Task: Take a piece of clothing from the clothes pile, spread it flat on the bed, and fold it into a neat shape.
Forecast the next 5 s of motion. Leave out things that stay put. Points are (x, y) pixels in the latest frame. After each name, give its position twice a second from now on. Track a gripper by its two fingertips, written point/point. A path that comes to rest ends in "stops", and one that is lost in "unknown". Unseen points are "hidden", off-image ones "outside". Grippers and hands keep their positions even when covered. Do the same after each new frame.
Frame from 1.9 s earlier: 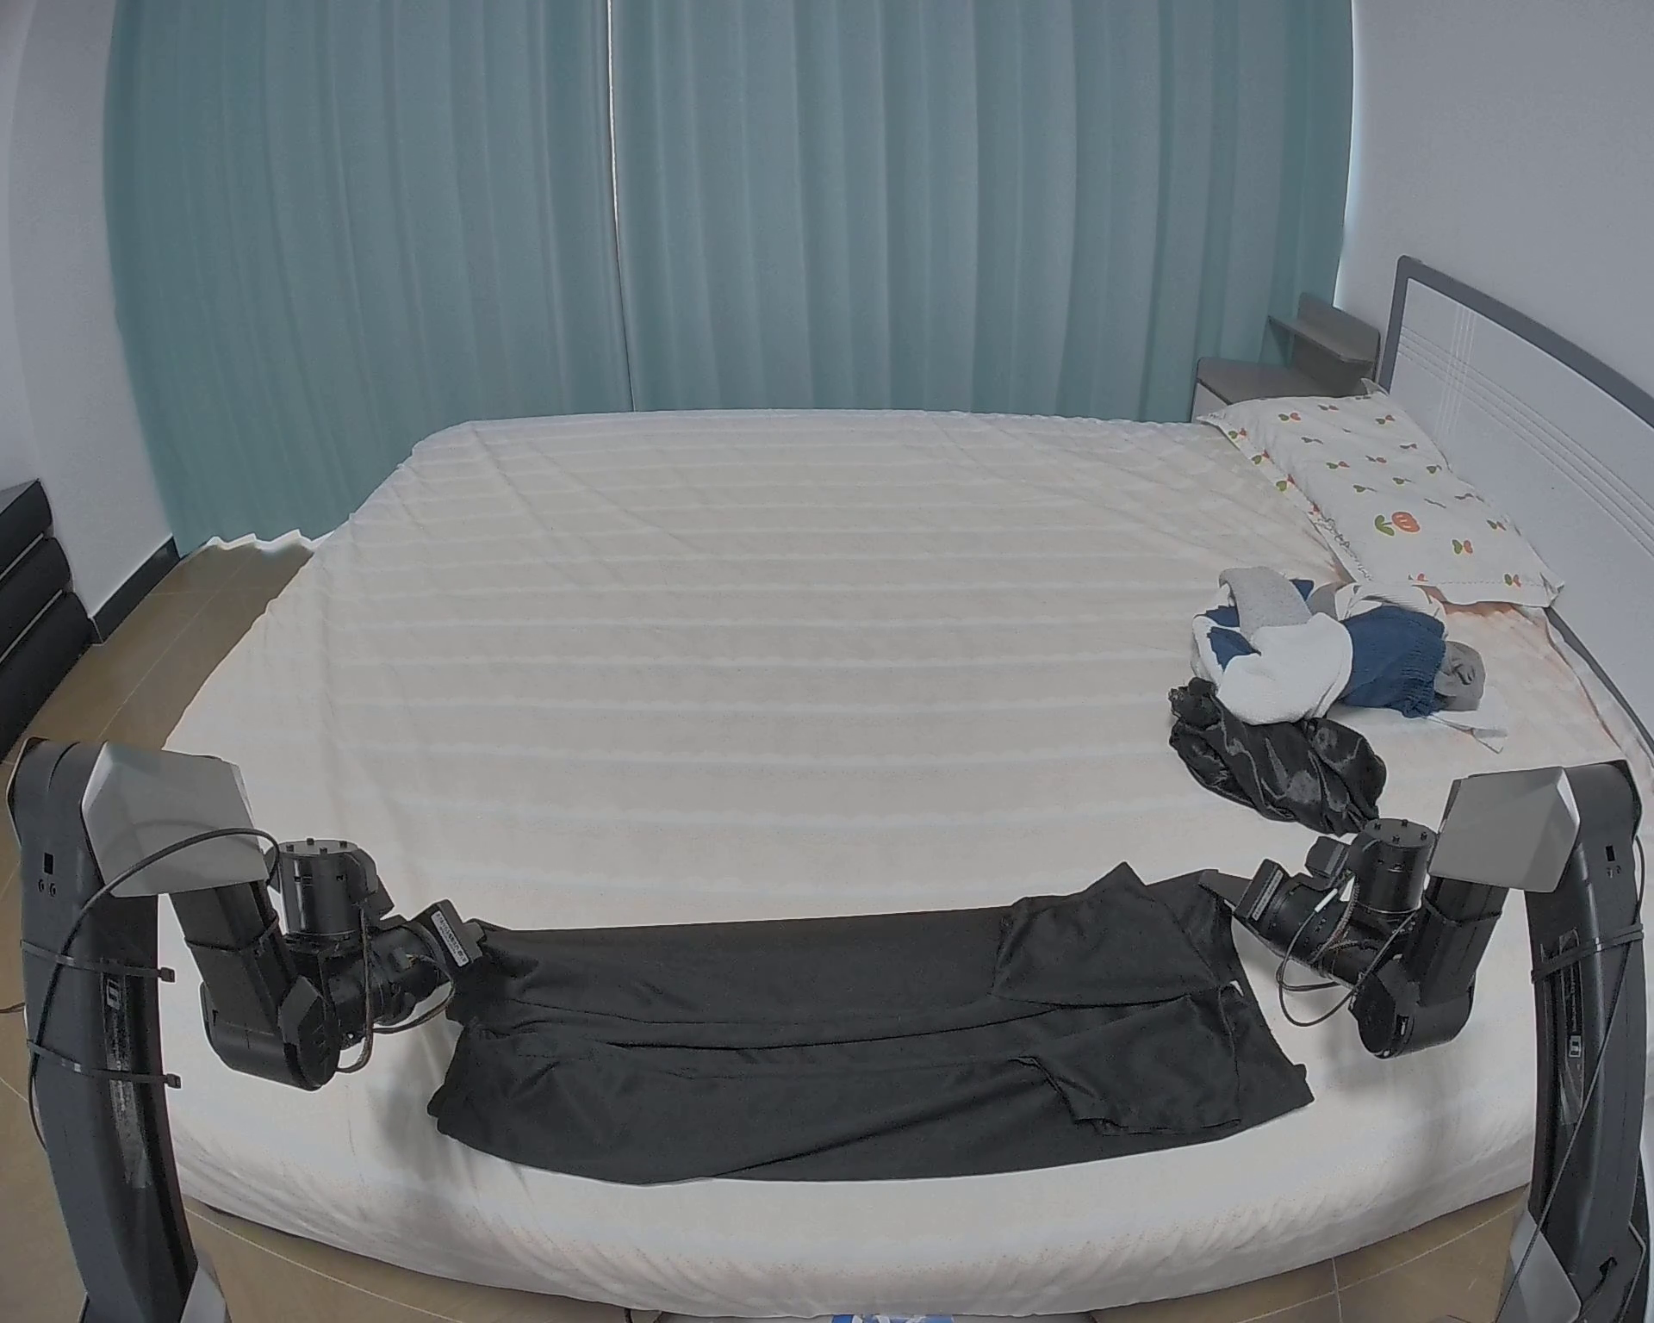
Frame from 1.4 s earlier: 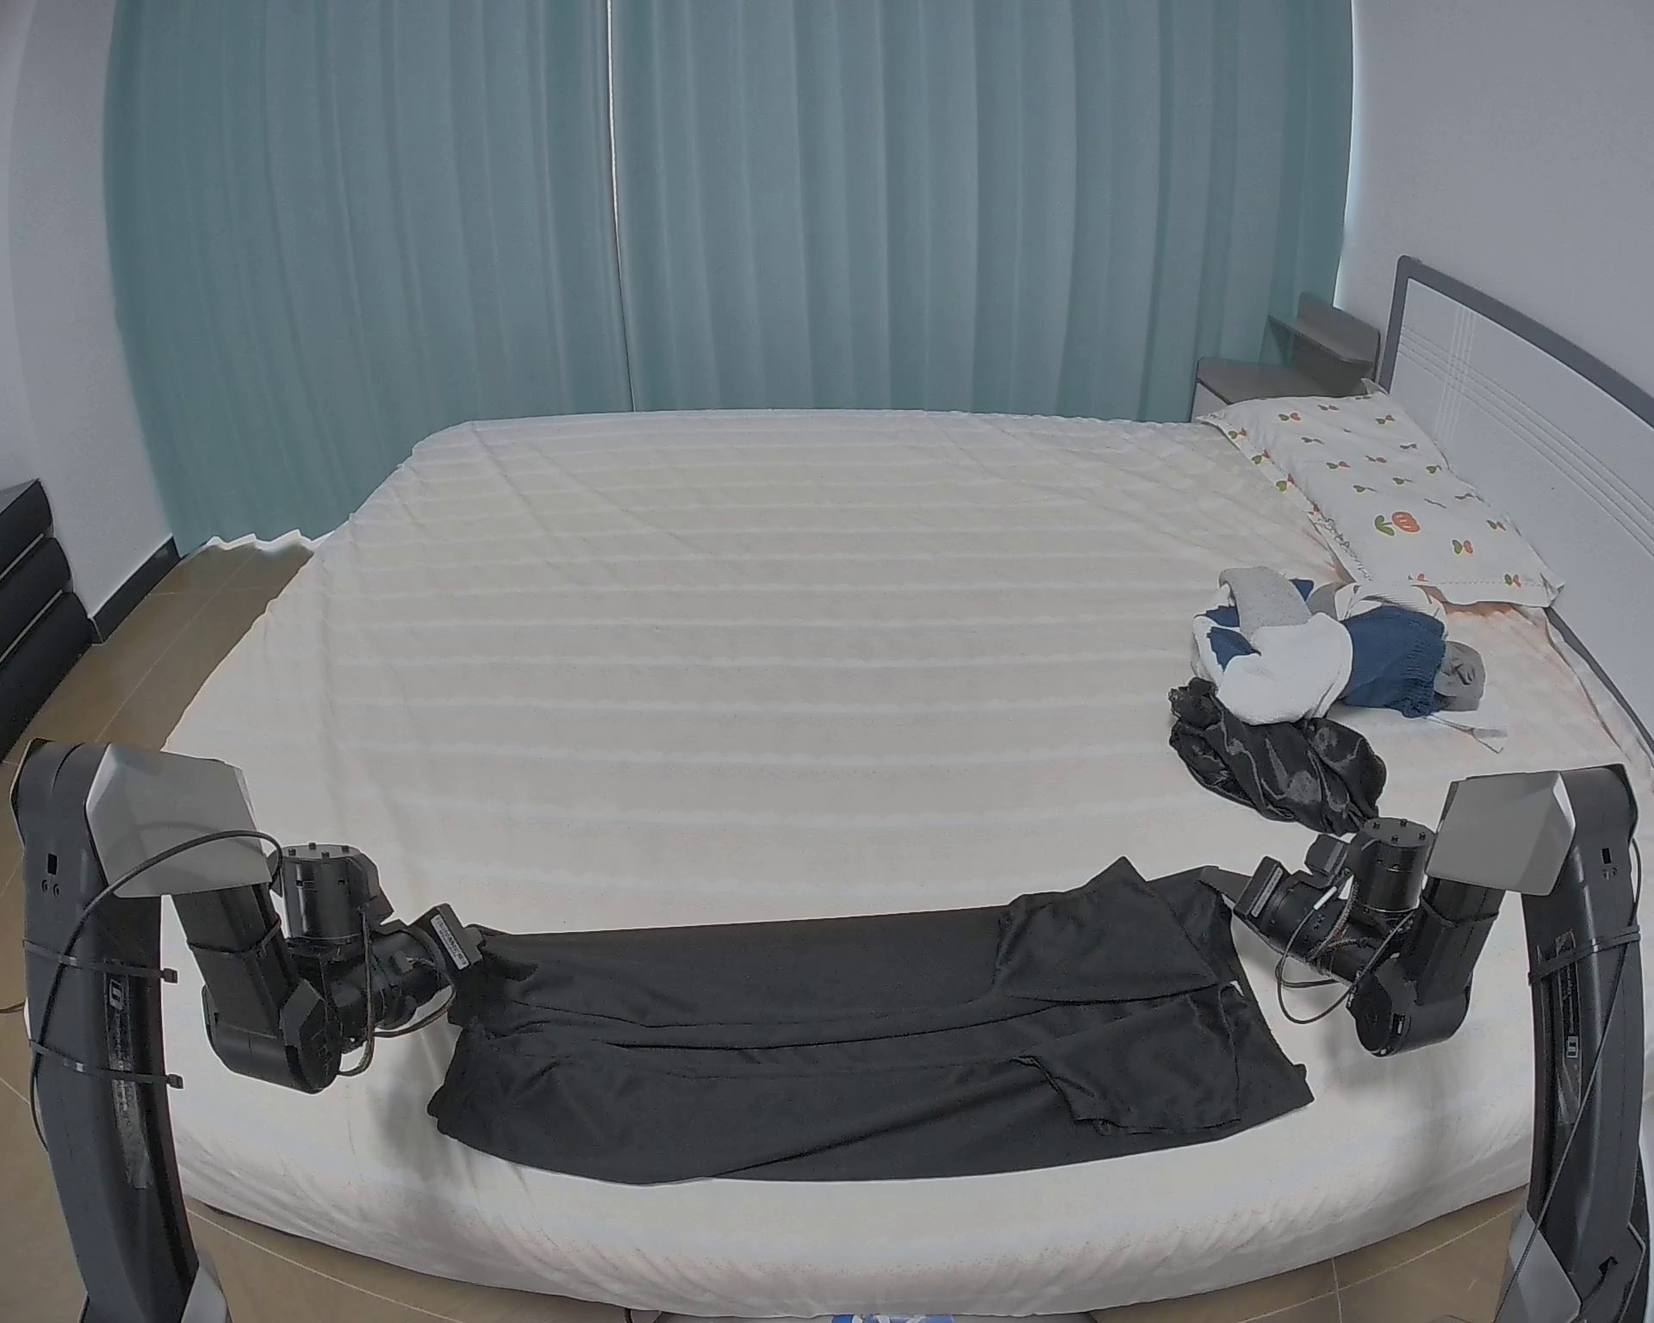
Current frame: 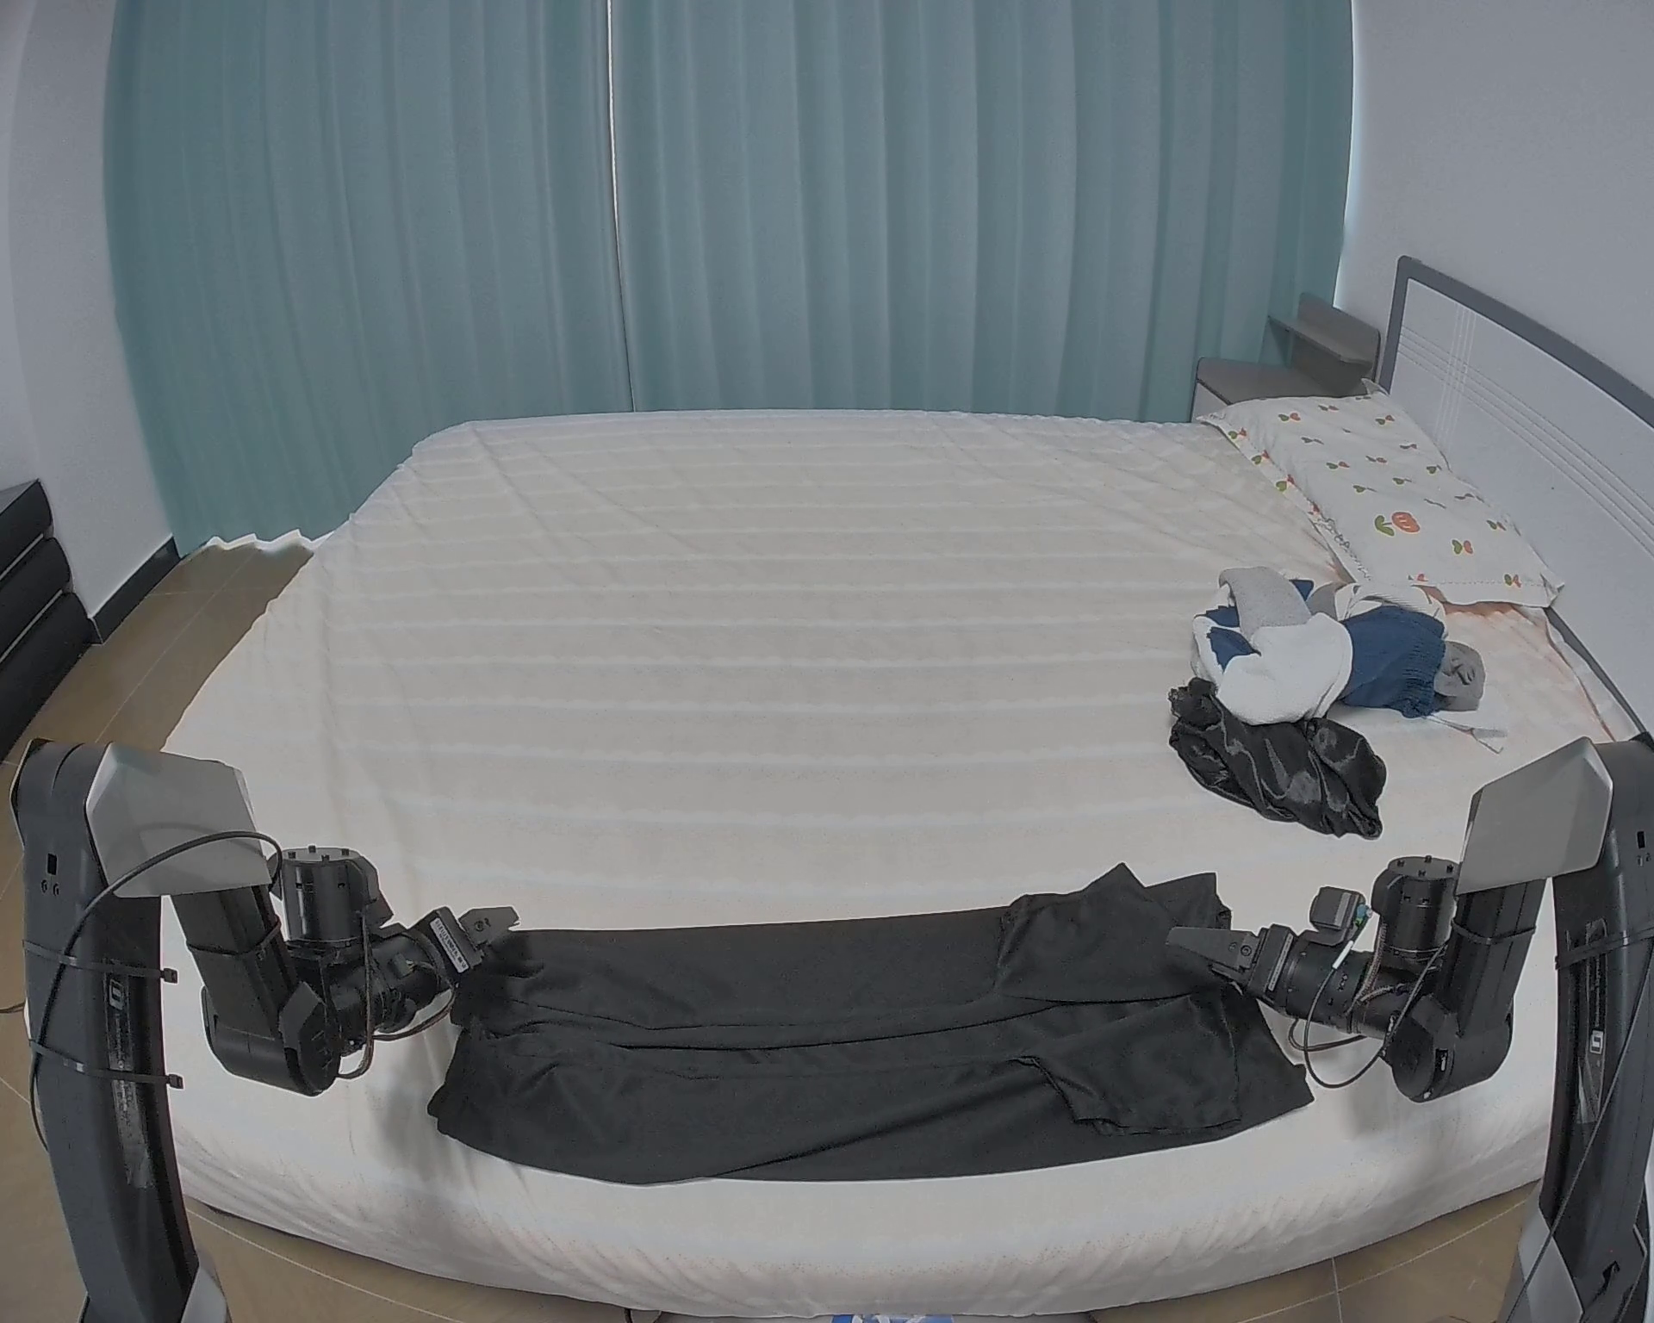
robot's left gripper: (441, 964)/(512, 914) (442, 964)/(512, 914) (441, 964)/(512, 914) (442, 963)/(510, 910) (440, 970)/(506, 913) (467, 995)/(541, 944) (492, 991)/(496, 989) (468, 1018)/(473, 1017) (463, 1026)/(476, 1023) (404, 998)/(492, 963) (457, 942)/(532, 886)
robot's right gripper: (1179, 925)/(1222, 954) (1174, 935)/(1219, 962) (1188, 960)/(1197, 964) (1216, 954)/(1219, 955) stops

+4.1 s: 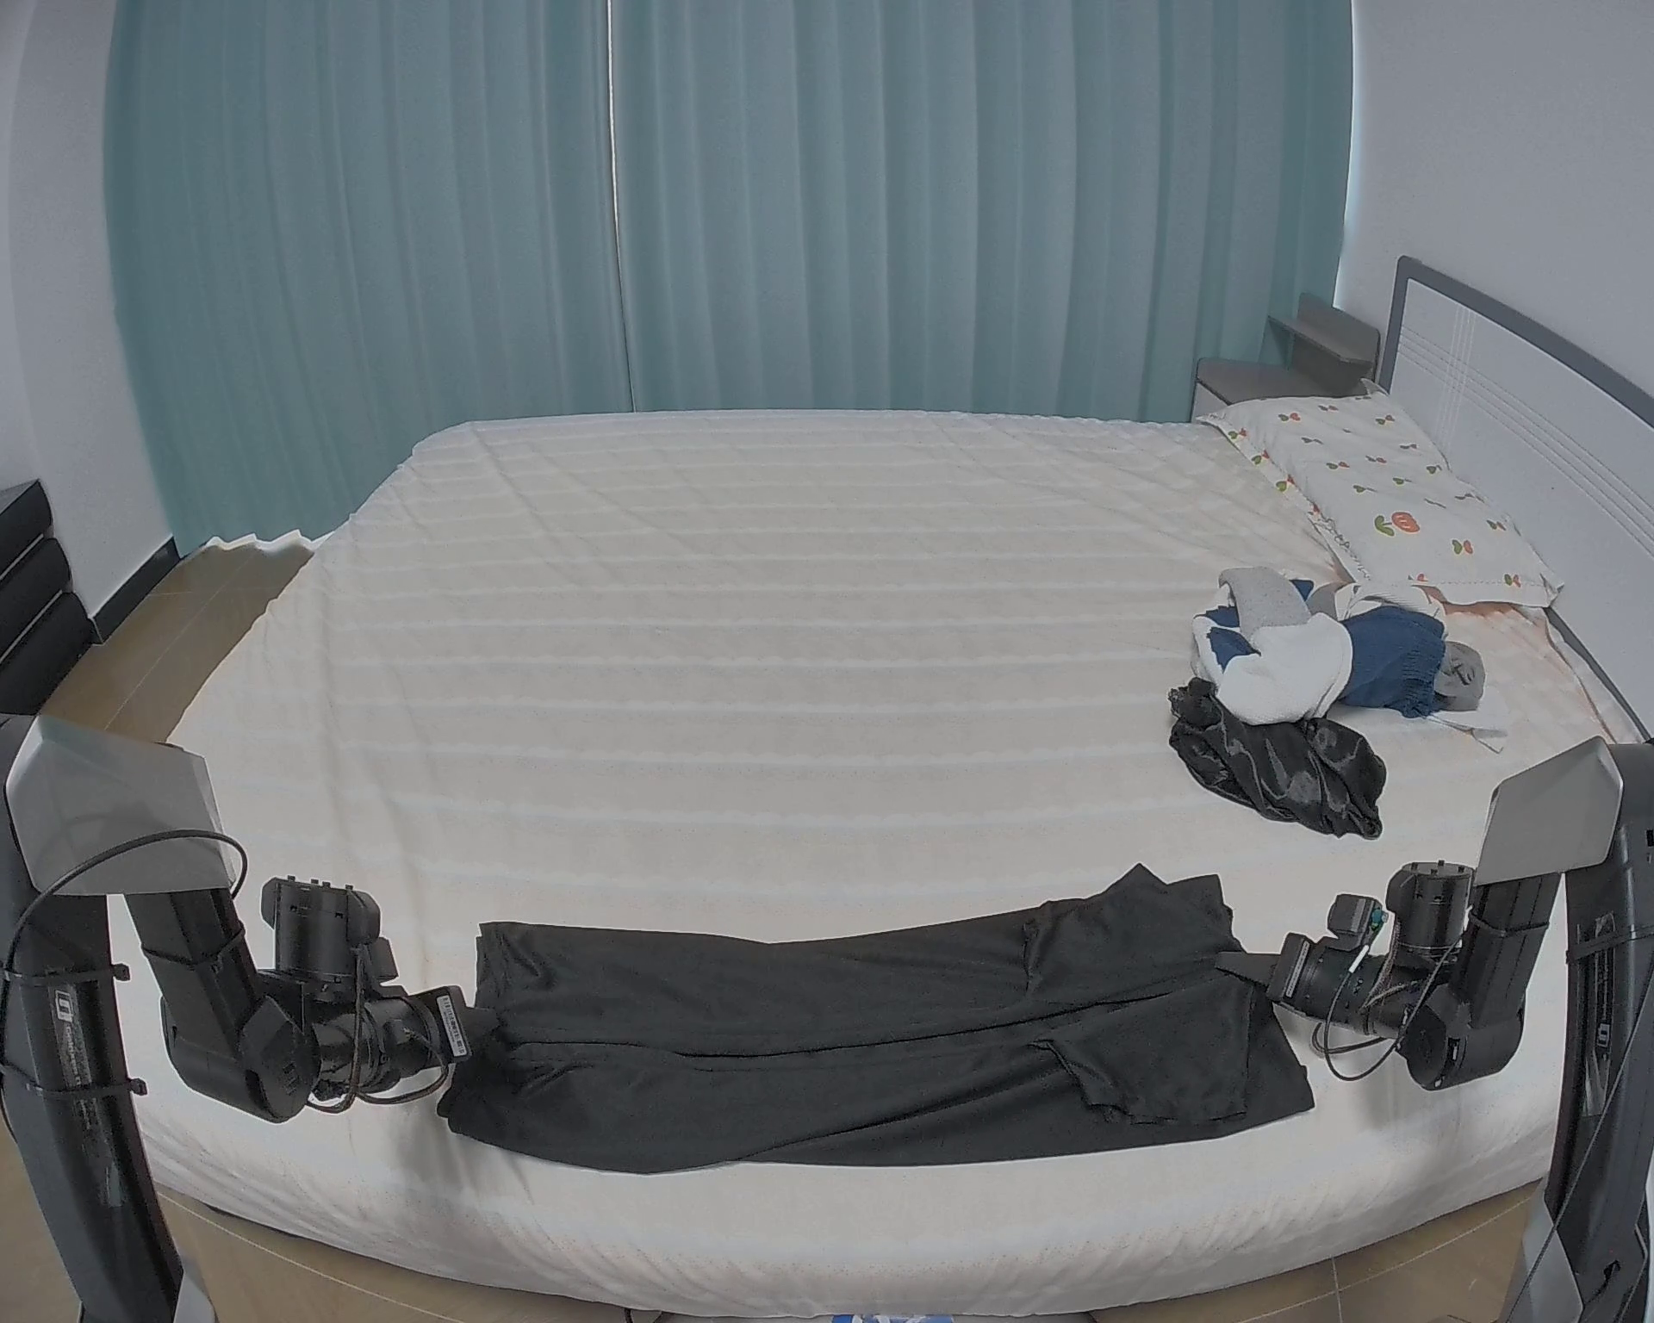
robot's left gripper: (450, 1029)/(491, 1018) (408, 982)/(490, 936) (463, 946)/(538, 890) (483, 925)/(487, 921) (470, 921)/(480, 913) (442, 948)/(512, 887) (441, 948)/(510, 886) (440, 948)/(509, 886) (440, 949)/(509, 887) (440, 949)/(509, 887) (433, 960)/(500, 893)
robot's right gripper: (1226, 950)/(1229, 951) (1226, 949)/(1229, 950) (1223, 949)/(1226, 951) (1223, 951)/(1226, 952) (1223, 952)/(1225, 953) (1208, 915)/(1254, 937) (1190, 858)/(1237, 875) (1150, 883)/(1200, 901) (1192, 909)/(1195, 911) (1187, 917)/(1209, 926) (1206, 873)/(1253, 907)

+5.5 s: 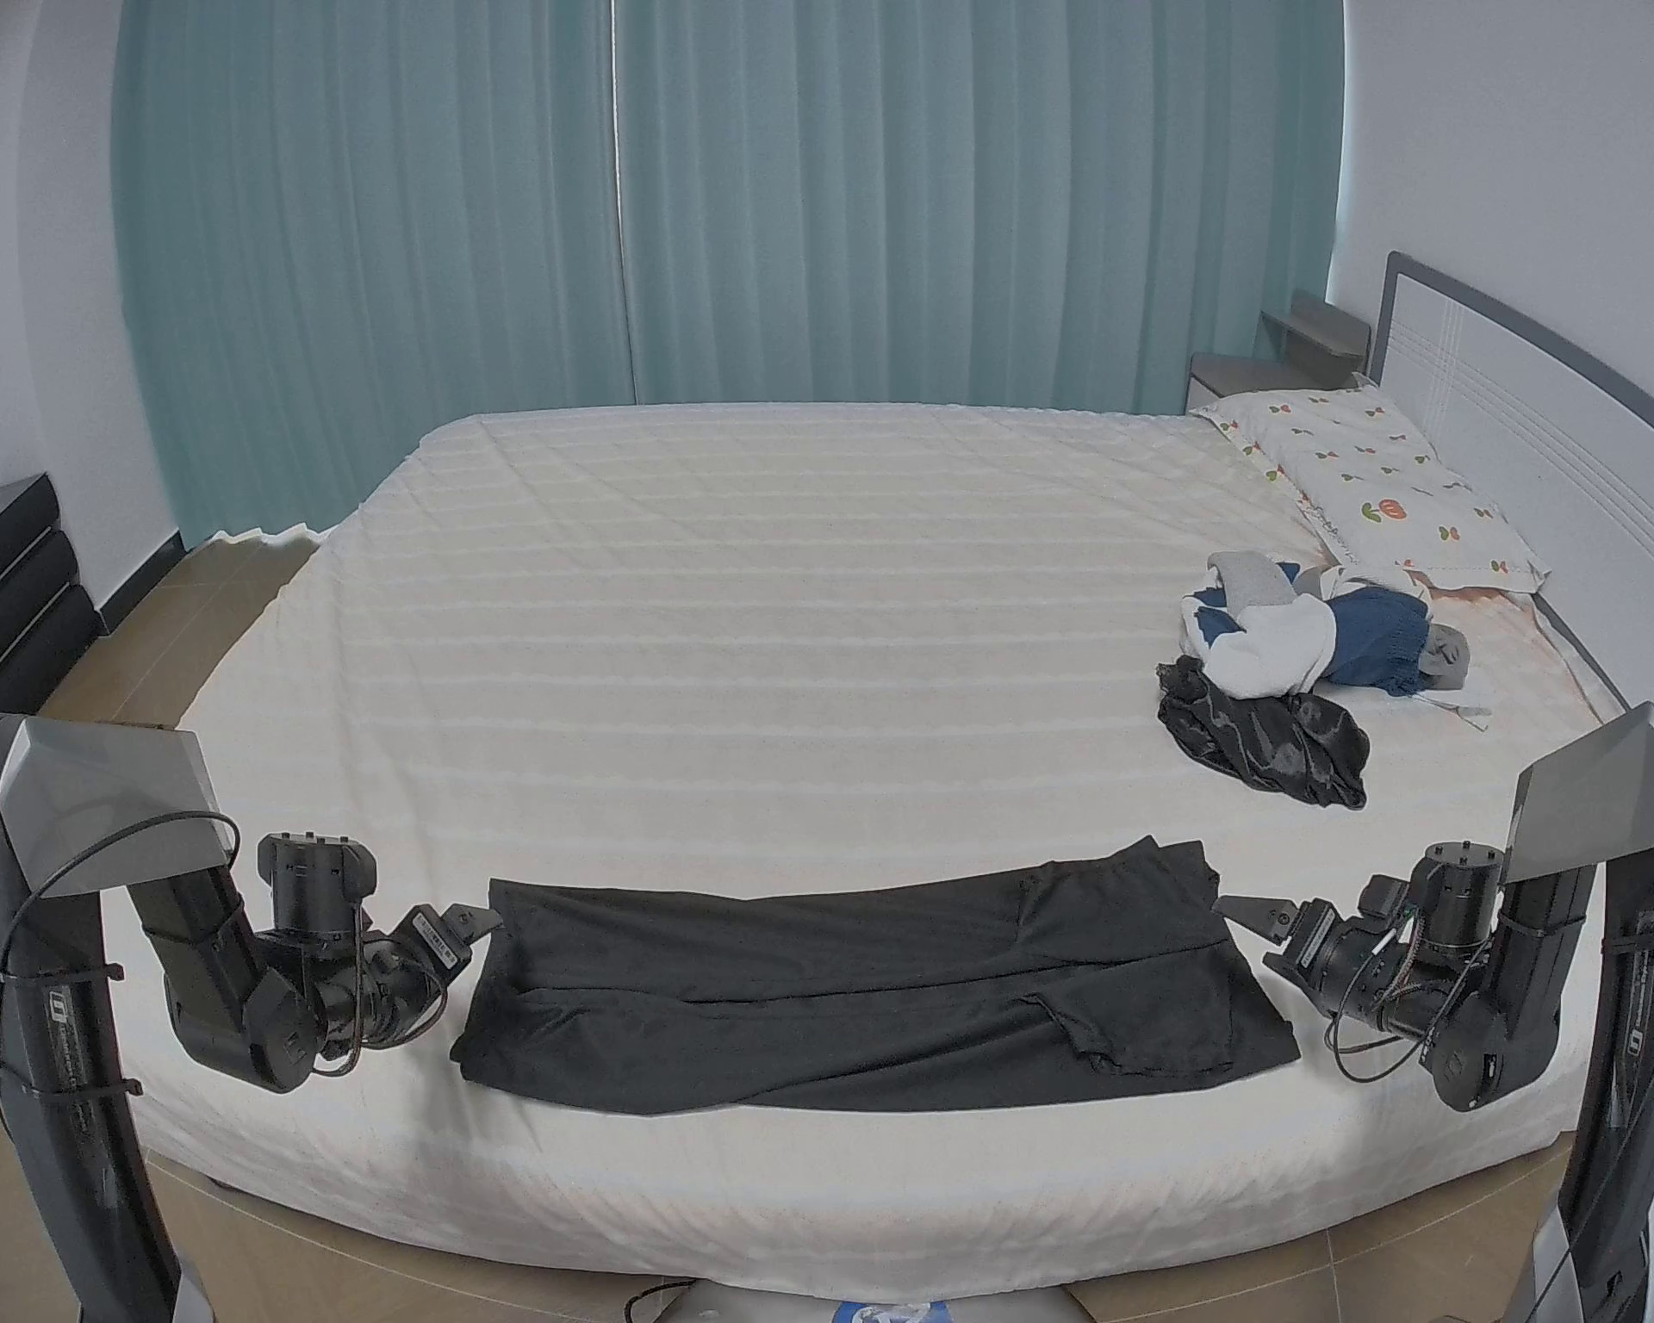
robot's left gripper: (430, 989)/(497, 917) (444, 1047)/(513, 970) (480, 1016)/(485, 1012) (453, 1044)/(464, 1036) (391, 1017)/(465, 945) (450, 983)/(527, 922) (458, 989)/(537, 944) (472, 963)/(477, 961) (447, 977)/(510, 935) (436, 967)/(501, 894) (437, 955)/(499, 880)
robot's right gripper: (1222, 894)/(1268, 947) (1208, 925)/(1252, 992) (1217, 929)/(1260, 997) (1220, 936)/(1264, 1005) (1221, 935)/(1265, 1003) (1220, 939)/(1264, 1008) (1225, 939)/(1268, 1008) (1225, 941)/(1268, 1009) (1231, 934)/(1273, 1004) (1251, 916)/(1290, 987) (1245, 923)/(1283, 994)

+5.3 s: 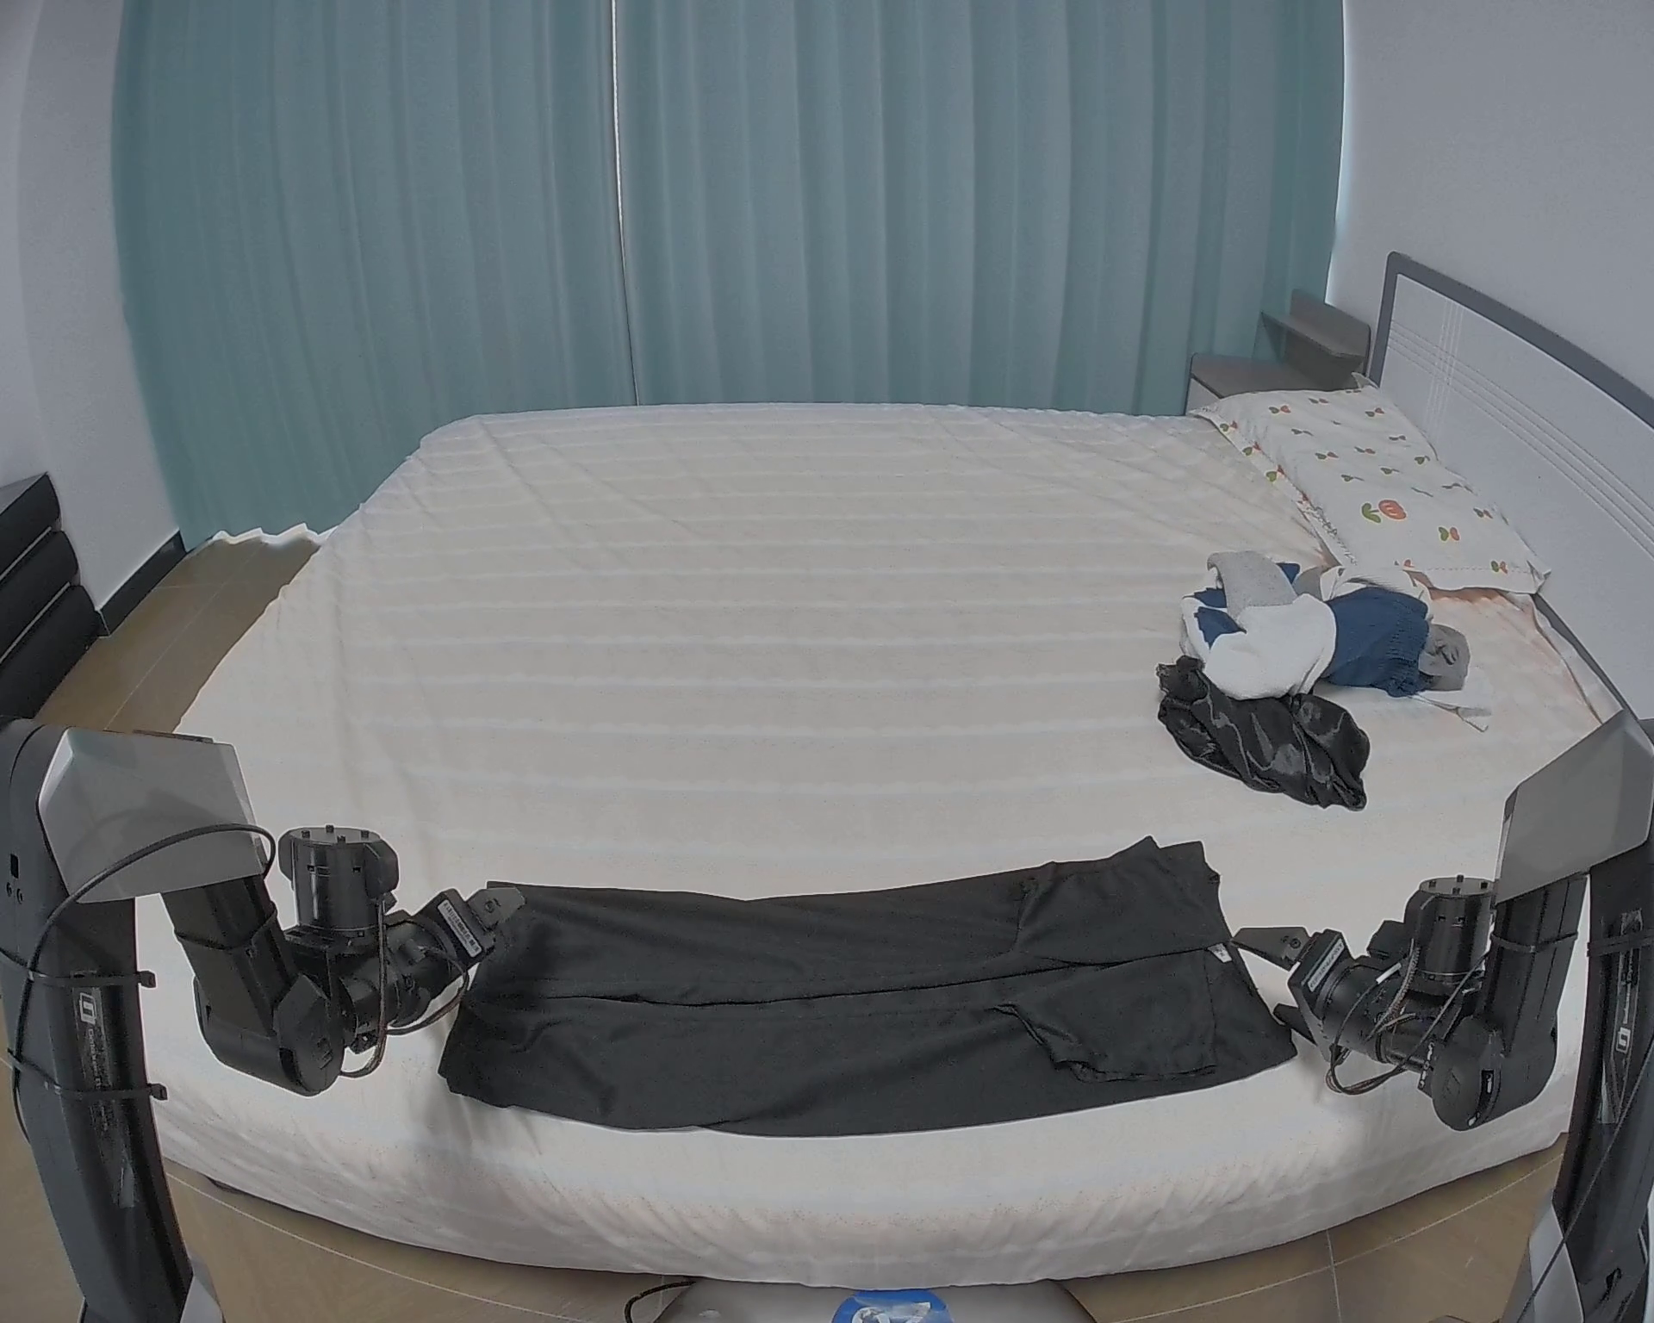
robot's left gripper: (444, 957)/(519, 897) (474, 967)/(565, 938) (475, 988)/(572, 982) (512, 987)/(550, 984) (514, 972)/(522, 971) (472, 950)/(480, 949) (444, 943)/(452, 942) (452, 955)/(476, 953) (447, 970)/(526, 963) (469, 946)/(477, 945) (465, 934)/(473, 934)

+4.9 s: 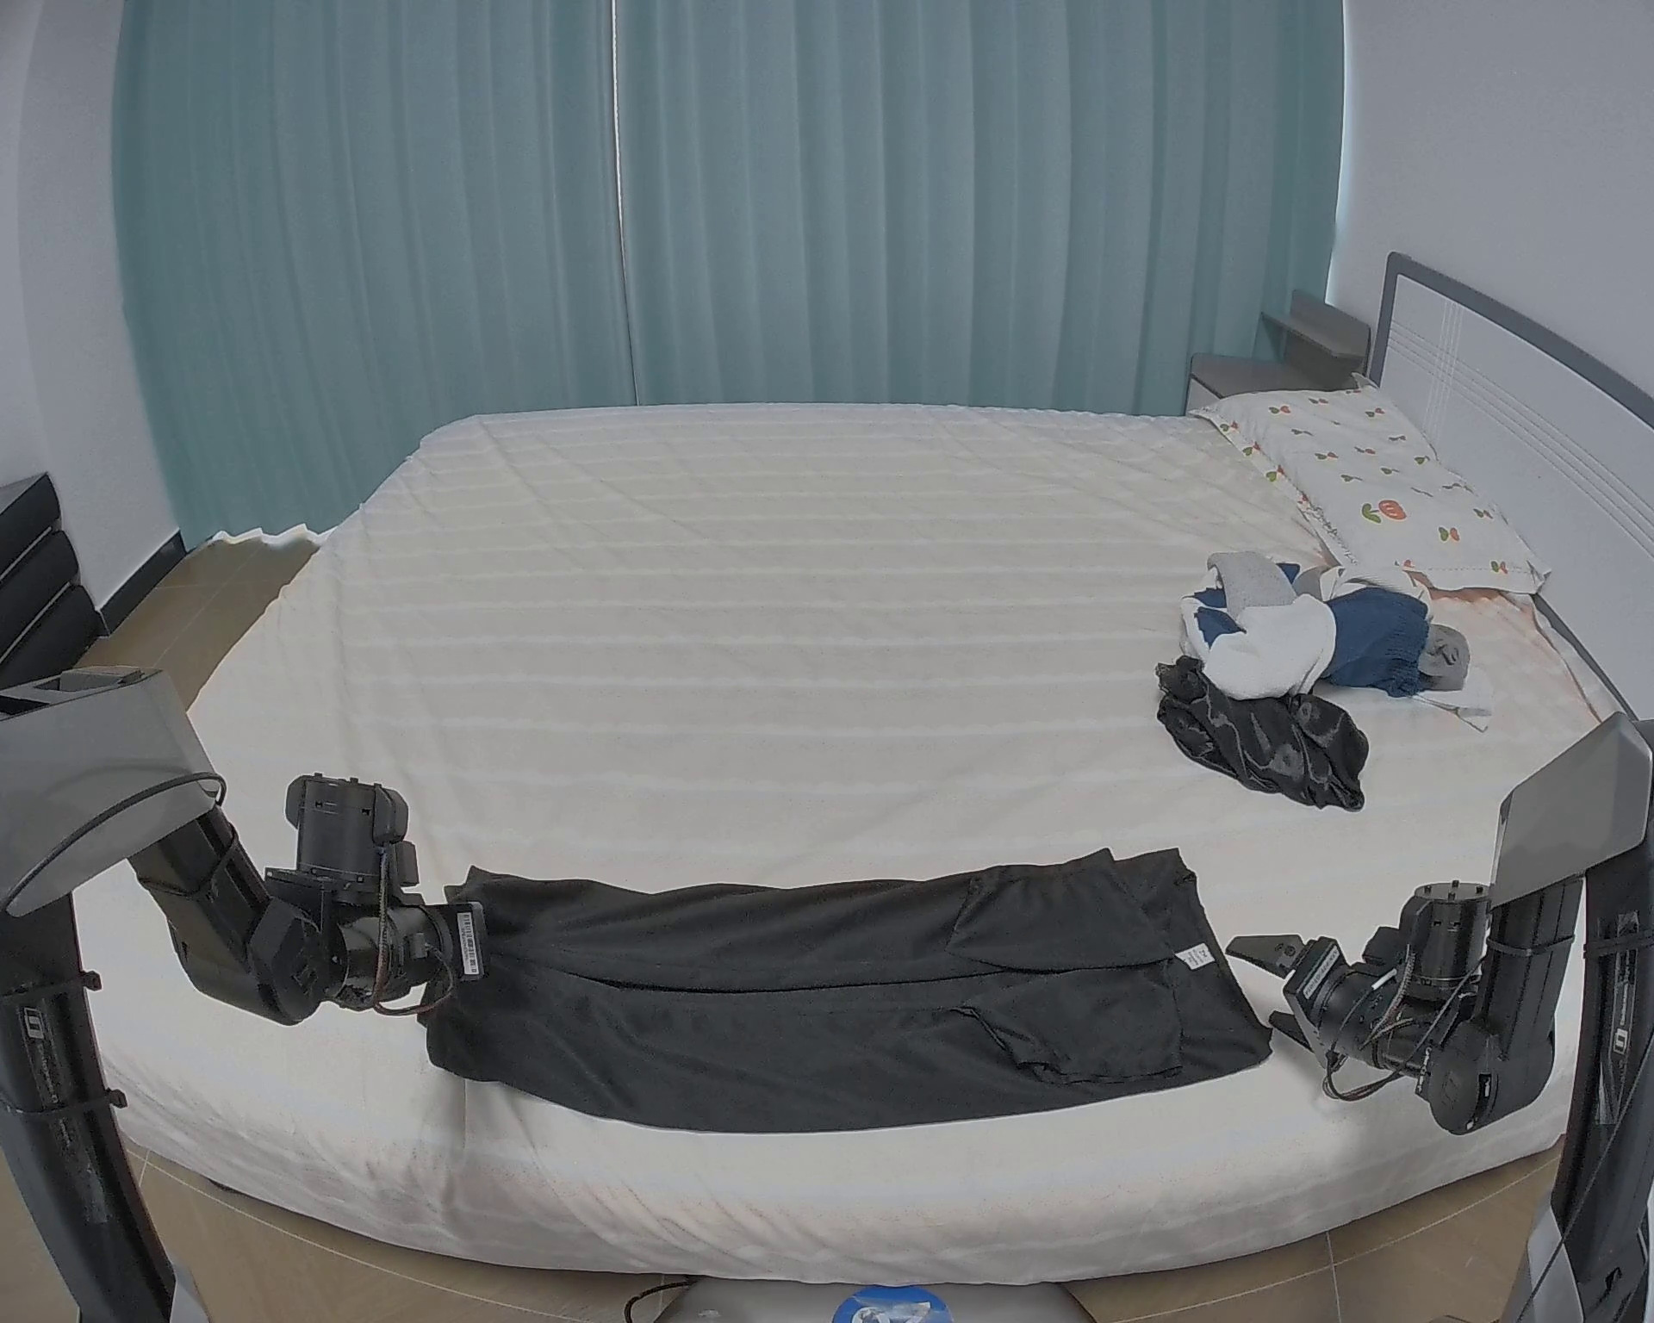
black trousers: (848, 995) (850, 982) (855, 956) (809, 959) (763, 962) (721, 965) (695, 973) (669, 980) (707, 982) (805, 983) (901, 988)
robot's left gripper: (464, 935)/(472, 935) (473, 926)/(481, 925) (519, 911)/(527, 909) (545, 913)/(553, 912) (643, 867)/(653, 865) (762, 869)/(772, 868) (728, 896)/(844, 855) (648, 919)/(760, 856) (538, 962)/(613, 871) (475, 975)/(534, 879) (469, 994)/(526, 900)
robot's right gripper: (1236, 937)/(1276, 1007) (1236, 938)/(1276, 1007) (1235, 937)/(1275, 1006) (1236, 937)/(1276, 1006) (1236, 937)/(1276, 1006) (1235, 937)/(1275, 1006) (1235, 937)/(1275, 1007) (1236, 938)/(1276, 1008) (1236, 937)/(1277, 1006) (1132, 917)/(1191, 966) (1003, 879)/(1080, 909)

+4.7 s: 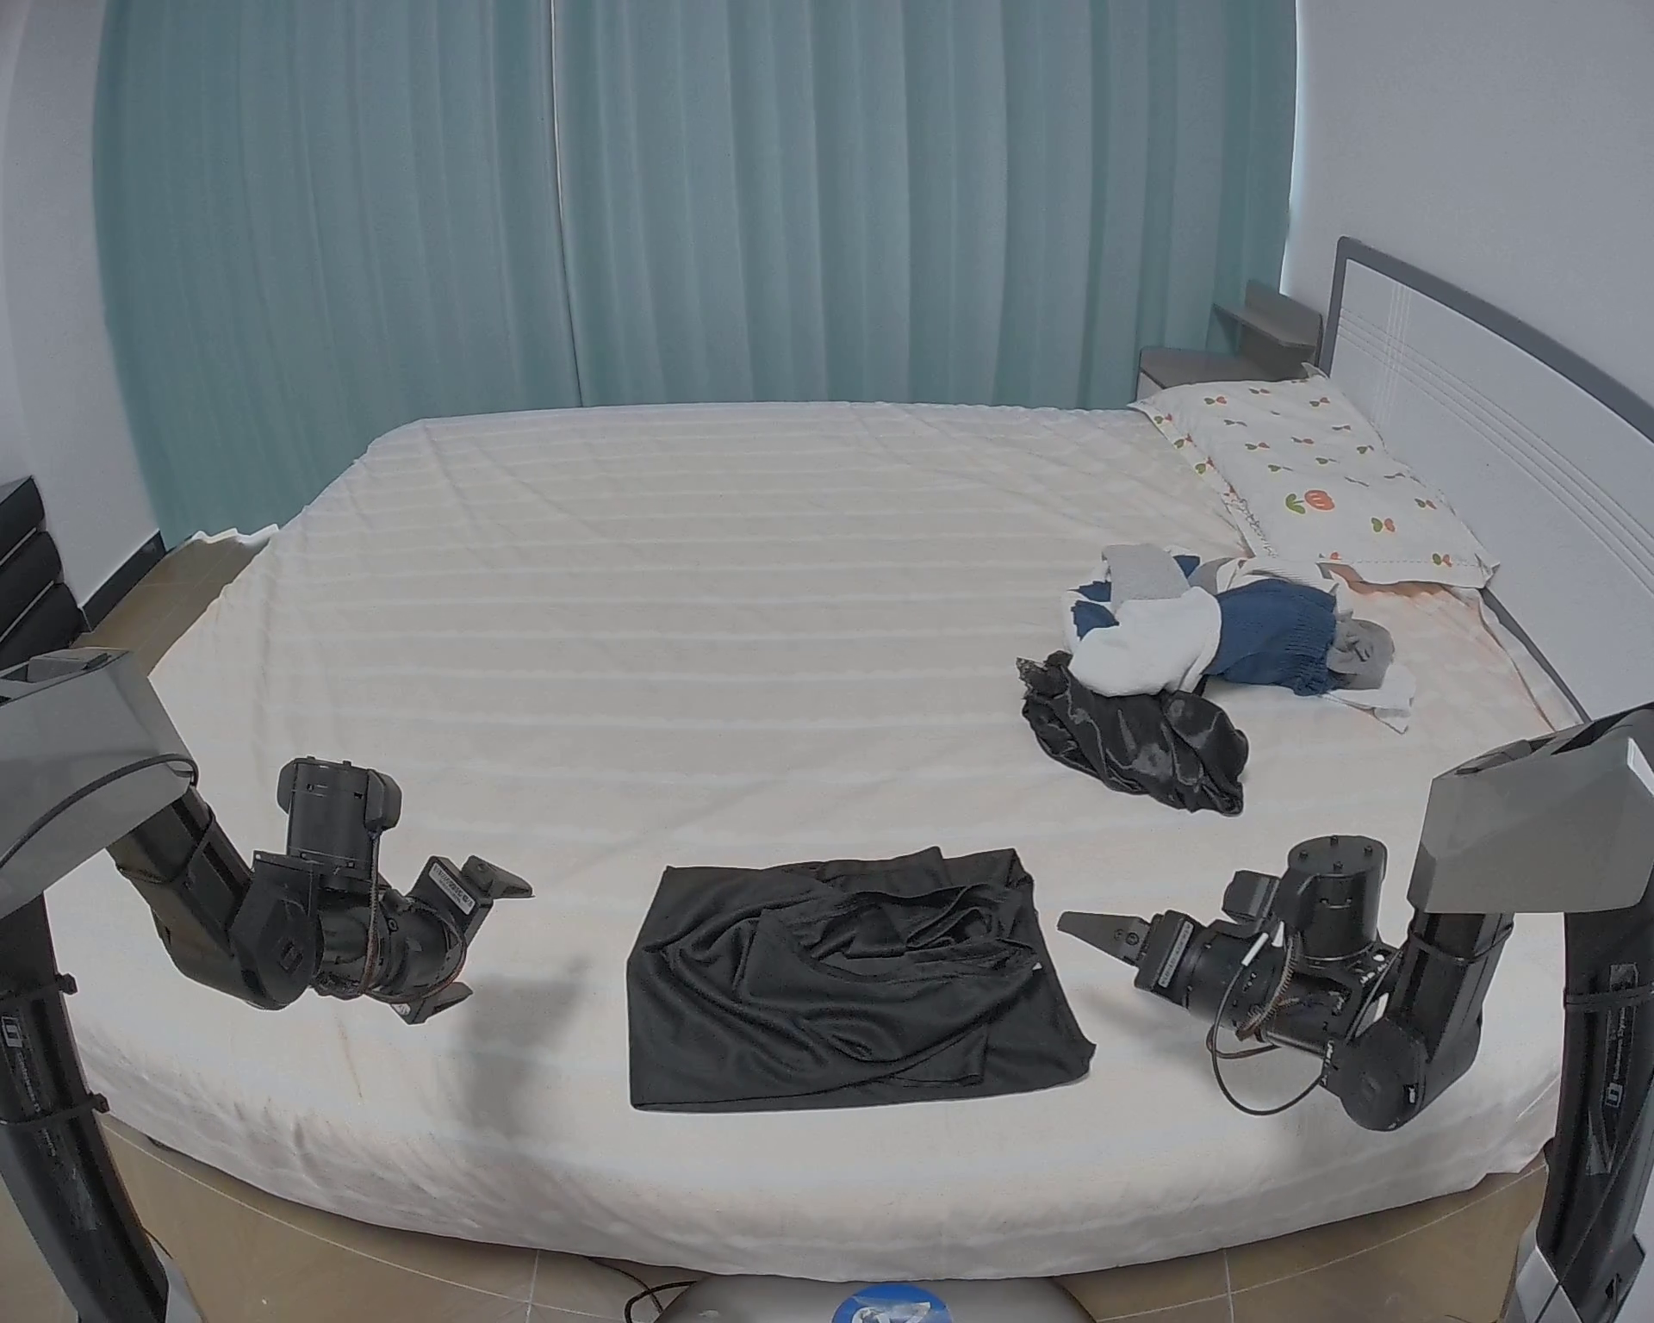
black trousers: (853, 984) (933, 990) (992, 995) stops
robot's right gripper: (1072, 909)/(1140, 948) (949, 874)/(1033, 898) (899, 918)/(988, 923) (911, 946)/(962, 946) (980, 928)/(985, 928) (1079, 914)/(1083, 915) (1176, 926)/(1179, 927) (1191, 959)/(1219, 972) (1156, 866)/(1213, 904) (1112, 863)/(1148, 884) (1156, 851)/(1159, 853)

